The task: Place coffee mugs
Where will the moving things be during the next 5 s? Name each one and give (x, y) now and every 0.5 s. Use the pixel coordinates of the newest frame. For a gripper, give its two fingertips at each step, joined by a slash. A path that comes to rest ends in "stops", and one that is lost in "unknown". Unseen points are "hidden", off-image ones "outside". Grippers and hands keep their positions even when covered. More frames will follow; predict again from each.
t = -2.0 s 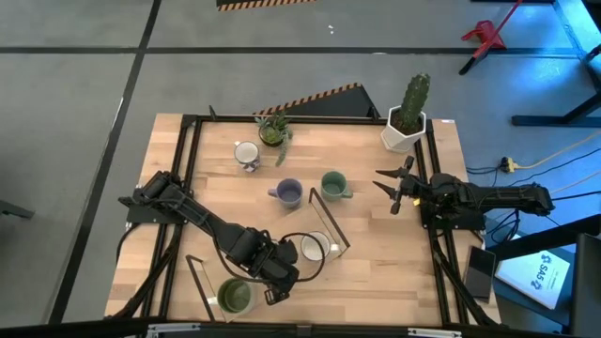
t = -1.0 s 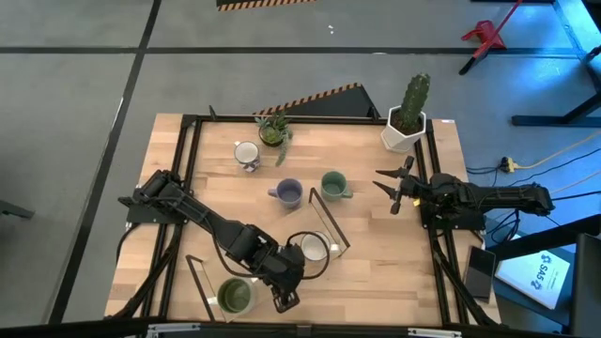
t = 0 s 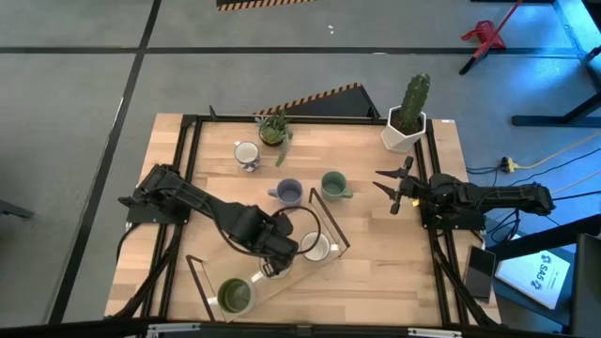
robot's left gripper: (270, 244)/(270, 244) (270, 247)/(270, 247) (266, 245)/(266, 245) (272, 248)/(272, 248) (275, 253)/(275, 253) (284, 223)/(285, 226) (311, 152)/(314, 160) (325, 156)/(328, 162) (328, 170)/(330, 177) (328, 177)/(328, 178) (335, 169)/(335, 169)

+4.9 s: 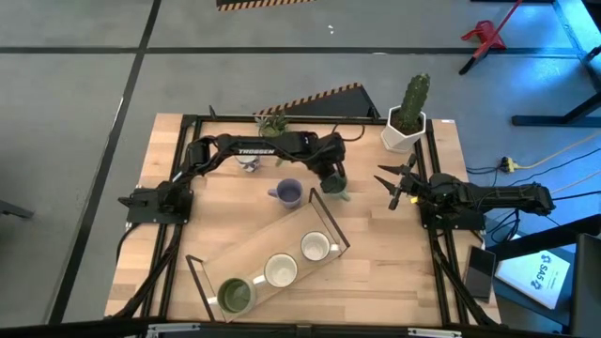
teal green mug: (333, 184) (331, 171) (294, 180) (286, 200) (295, 209) (298, 214) (300, 217) (300, 217) (303, 217) stops
robot's left gripper: (332, 172)/(333, 173) (328, 157)/(329, 158) (274, 156)/(275, 157) (269, 198)/(269, 199) (282, 202)/(282, 202) (287, 206)/(288, 206) (288, 210)/(289, 210) (288, 210)/(290, 211) (292, 212)/(294, 213) (293, 208)/(297, 210) (290, 205)/(295, 207)

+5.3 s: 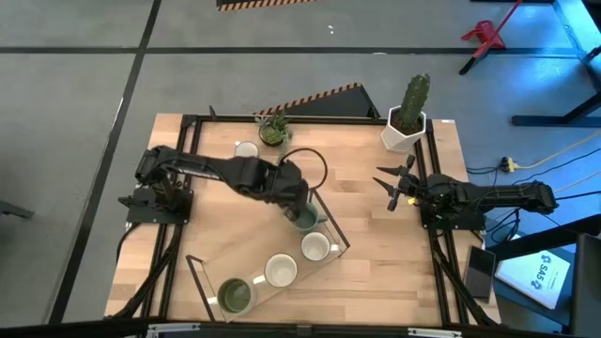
purple mug: hidden (288, 192) (288, 192) (288, 192) (288, 192) (288, 192) hidden hidden hidden (269, 233) (269, 233)
robot's left gripper: (287, 190)/(292, 194) (285, 200)/(286, 205) (282, 203)/(282, 208) (286, 198)/(285, 203) (289, 196)/(288, 201) (287, 196)/(286, 200) (283, 194)/(283, 194) (269, 220)/(269, 221) (273, 243)/(273, 244) stops

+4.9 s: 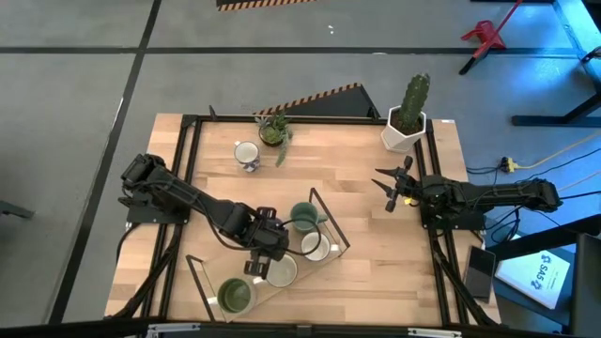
white mug with blue pattern: (247, 156) (247, 156) (247, 156) (247, 156) (247, 156) (247, 156) hidden hidden hidden hidden (237, 211)
robot's left gripper: (272, 247)/(272, 248) (272, 246)/(271, 249) (271, 247)/(270, 253) (269, 250)/(268, 257) (262, 247)/(262, 255) (255, 206)/(258, 213) (250, 160)/(253, 165) (248, 163)/(251, 168) (246, 168)/(246, 169) (245, 171)/(245, 172) (237, 212)/(238, 212)

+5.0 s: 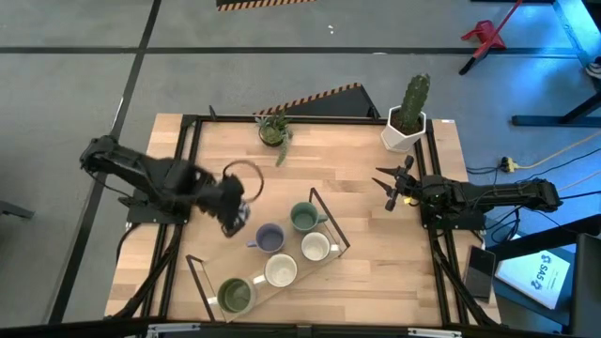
white mug with blue pattern: (237, 211) (224, 245) (226, 253) hidden hidden hidden hidden hidden hidden hidden (220, 259)
robot's left gripper: (237, 212)/(238, 212) (224, 252)/(224, 252) (229, 259)/(230, 260) (228, 263)/(228, 264) (225, 263)/(226, 264) (228, 265)/(229, 267) (227, 265)/(229, 267) (229, 270)/(231, 273) (228, 268)/(232, 275) (239, 266)/(243, 273) (262, 229)/(262, 239)

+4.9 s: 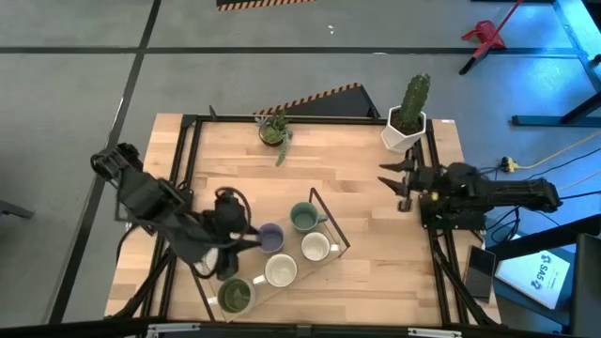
robot's left gripper: (260, 237)/(261, 247) (244, 177)/(246, 187) (229, 169)/(228, 176) (224, 179)/(222, 185) (233, 195)/(230, 200) (235, 203)/(232, 209) stops
robot's right gripper: (377, 175)/(379, 165) (420, 169)/(421, 157) (440, 174)/(441, 163) (399, 195)/(397, 185) (382, 208)/(380, 199) (380, 206)/(378, 196) stops

